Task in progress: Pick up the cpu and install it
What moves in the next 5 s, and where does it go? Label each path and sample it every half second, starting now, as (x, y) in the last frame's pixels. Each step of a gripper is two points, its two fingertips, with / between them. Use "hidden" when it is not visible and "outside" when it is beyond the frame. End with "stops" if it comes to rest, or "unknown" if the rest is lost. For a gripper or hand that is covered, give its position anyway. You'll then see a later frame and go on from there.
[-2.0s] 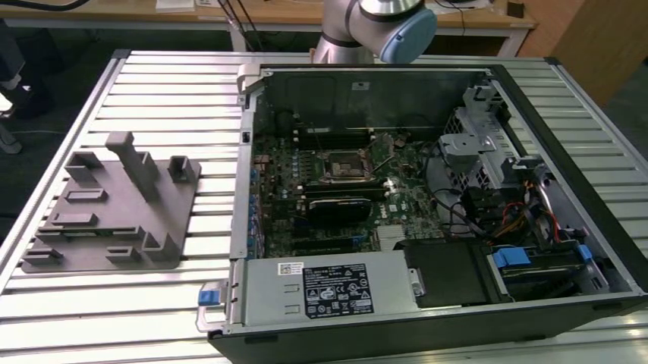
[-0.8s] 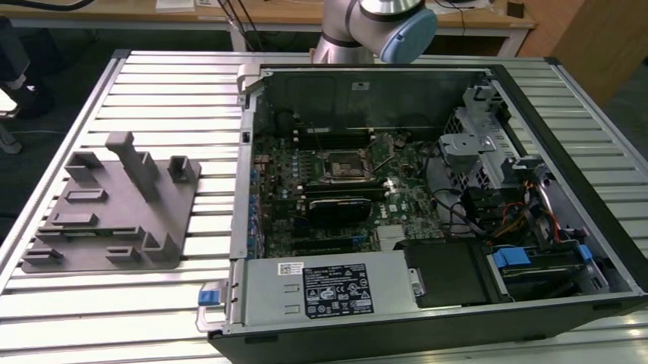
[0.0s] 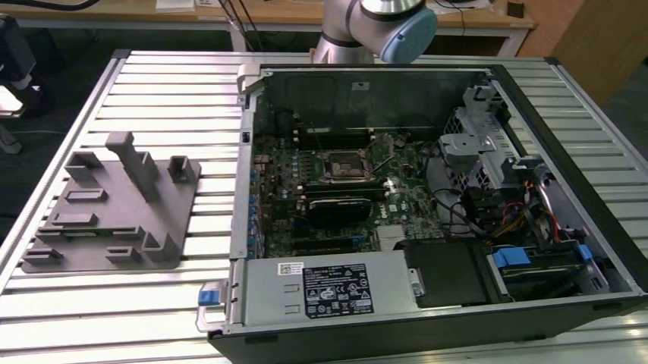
silver square CPU: (4, 102) (10, 102) (16, 102) (22, 102) (29, 101) (35, 101) (45, 101) (55, 101) (66, 100) (74, 100) (84, 100)
gripper: (33, 101)/outside (39, 101)/(0, 101) (45, 101)/(7, 101) (52, 101)/(13, 101) (59, 101)/(21, 101) (66, 101)/(28, 101) (75, 101)/(37, 101) (84, 101)/(46, 101) (93, 101)/(55, 101) (102, 101)/(64, 101) (110, 101)/(72, 101)

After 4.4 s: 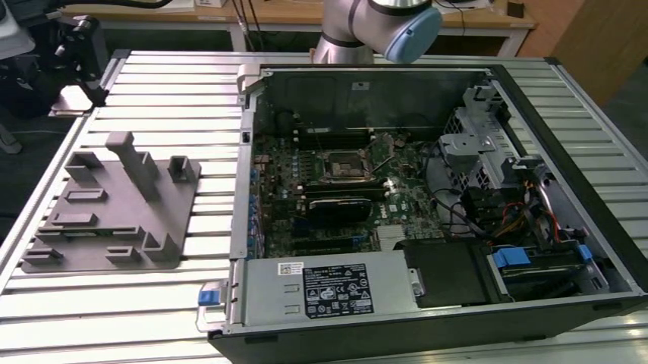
silver square CPU: (72, 100) (82, 100) (92, 100) (101, 100) (109, 100) (116, 100) (123, 99) (131, 99) (140, 99) (147, 99) (155, 98)
gripper: (100, 101)/(62, 101) (109, 101)/(71, 101) (117, 101)/(79, 101) (125, 100)/(88, 100) (133, 100)/(95, 100) (139, 100)/(102, 100) (146, 100)/(109, 100) (154, 100)/(117, 100) (163, 100)/(126, 100) (171, 100)/(134, 100) (180, 99)/(143, 99)

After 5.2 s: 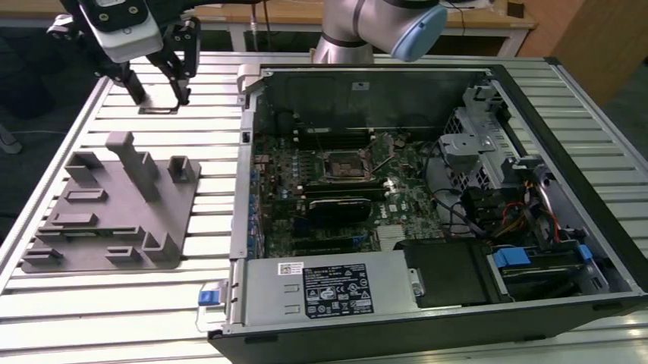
silver square CPU: (159, 98) (169, 98) (179, 98) (189, 98) (200, 97) (211, 97) (221, 96) (231, 95) (242, 95) (255, 95) (266, 95)
gripper: (183, 99)/(147, 99) (192, 99)/(155, 99) (201, 99)/(165, 99) (211, 99)/(175, 99) (222, 99)/(185, 99) (231, 98)/(195, 98) (241, 98)/(205, 98) (250, 97)/(215, 97) (262, 97)/(226, 97) (273, 96)/(238, 96) (286, 96)/(251, 96)

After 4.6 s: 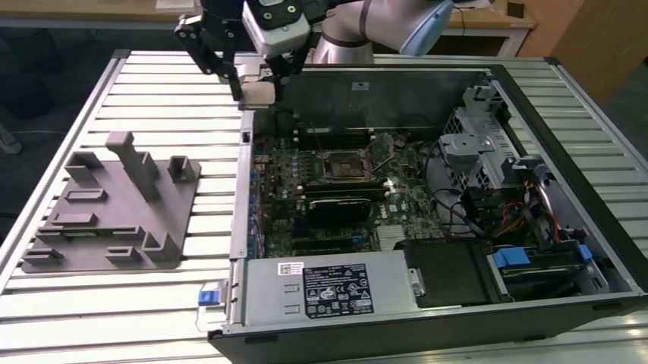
silver square CPU: (257, 95) (268, 95) (280, 95) (290, 95) (297, 96) (304, 98) (311, 101) (315, 102) (320, 104) (327, 105) (334, 106)
gripper: (276, 96)/(240, 96) (289, 96)/(254, 96) (299, 96)/(264, 96) (307, 96)/(272, 96) (315, 98)/(280, 98) (322, 100)/(288, 100) (327, 102)/(294, 102) (331, 104)/(298, 104) (335, 105)/(303, 105) (341, 106)/(310, 106) (349, 109)/(318, 108)

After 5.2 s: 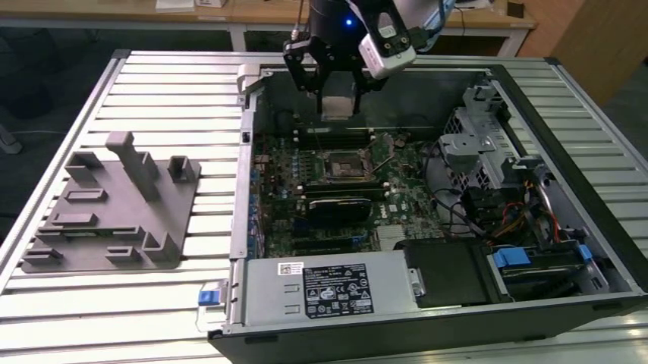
silver square CPU: (337, 107) (342, 110) (347, 113) (349, 116) (350, 120) (350, 124) (350, 127) (350, 129) (349, 131) stops
gripper: (352, 109)/(321, 109) (358, 113)/(328, 113) (361, 115)/(331, 115) (363, 118)/(333, 118) (364, 122)/(334, 122) (364, 126)/(334, 126) (363, 128)/(334, 128) (363, 129)/(334, 129) (363, 132)/(334, 132) stops

